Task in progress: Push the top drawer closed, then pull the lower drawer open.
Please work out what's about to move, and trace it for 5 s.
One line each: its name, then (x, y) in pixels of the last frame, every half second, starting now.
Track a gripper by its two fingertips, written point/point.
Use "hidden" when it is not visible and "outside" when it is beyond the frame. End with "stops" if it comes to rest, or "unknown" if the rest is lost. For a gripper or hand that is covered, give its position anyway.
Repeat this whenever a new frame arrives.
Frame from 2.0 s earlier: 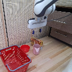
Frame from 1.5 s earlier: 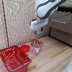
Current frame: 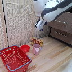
brown fabric drawer with metal handle: (61, 21) (61, 21) (61, 21) (61, 21) (61, 21) (61, 21) (61, 21) (61, 21) (61, 21) (62, 21) (63, 20)
gripper: (45, 25)/(42, 30) (46, 24)/(44, 30) (48, 23)/(46, 30) (50, 21)/(48, 28) (51, 18)/(49, 25) (53, 18)/(51, 25) (57, 18)/(54, 24) (61, 18)/(58, 25) (61, 19)/(58, 25) (60, 21)/(59, 23) (61, 20)/(61, 21)

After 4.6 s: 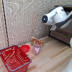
brown fabric drawer with metal handle: (62, 21) (63, 20) (65, 19) (66, 18) stops
gripper: (60, 21)/(60, 22) (62, 20)/(61, 21) (65, 19)/(64, 20) (68, 18)/(67, 19) (68, 17)/(66, 19) (68, 14)/(64, 20) (66, 15)/(62, 22) (63, 19)/(60, 25) (61, 23)/(58, 28) (61, 26)/(59, 32) (62, 29)/(59, 34)

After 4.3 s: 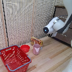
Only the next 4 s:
brown fabric drawer with metal handle: (62, 34) (62, 34) (62, 34) (62, 34) (62, 34) (61, 34) (60, 35) (59, 36) (58, 36)
gripper: (61, 25)/(58, 30) (61, 28)/(59, 33) (62, 31)/(60, 36) (62, 32)/(60, 37) (61, 33)/(60, 35) (60, 34)/(60, 34) (58, 34)/(58, 35) (56, 35)/(56, 36) (55, 35)/(54, 36)

